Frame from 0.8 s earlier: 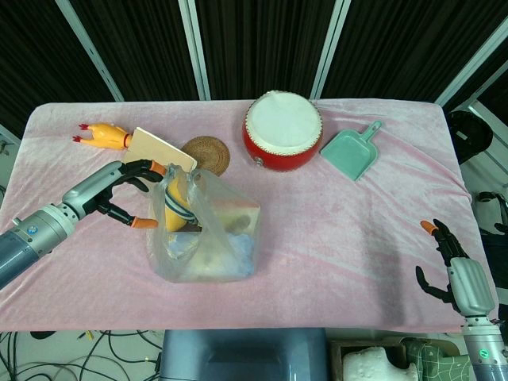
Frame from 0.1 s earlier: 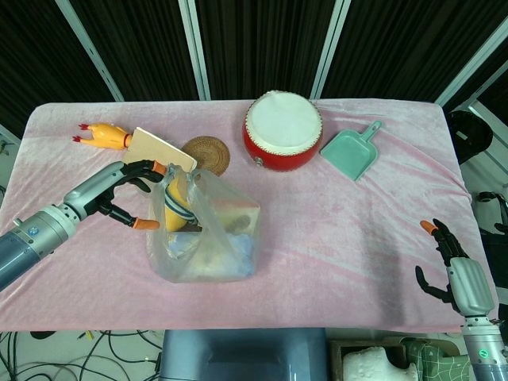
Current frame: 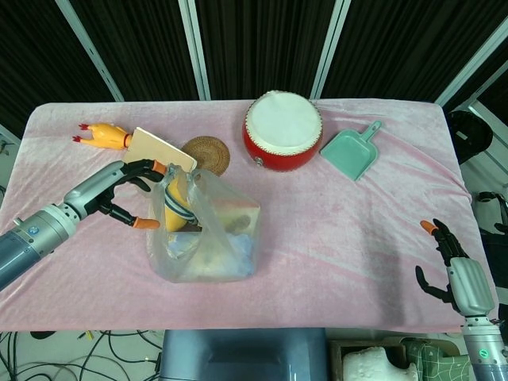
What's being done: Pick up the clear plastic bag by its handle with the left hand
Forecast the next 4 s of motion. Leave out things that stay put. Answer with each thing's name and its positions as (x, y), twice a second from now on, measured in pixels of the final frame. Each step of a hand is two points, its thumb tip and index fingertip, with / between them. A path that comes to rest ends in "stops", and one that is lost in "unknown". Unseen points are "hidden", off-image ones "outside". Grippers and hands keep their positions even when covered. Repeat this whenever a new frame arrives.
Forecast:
clear plastic bag with items: (204, 229) (204, 229) (205, 229) (205, 229) (205, 230) (214, 230) (284, 218) (214, 222) (220, 216)
left robot hand: (158, 225)/(165, 171) (169, 228)/(176, 172) (187, 227)/(194, 170) (208, 233)/(213, 178) (221, 243)/(232, 193) (248, 244)/(264, 191) (252, 221)/(250, 184) (231, 164)/(189, 160) (233, 144)/(167, 143)

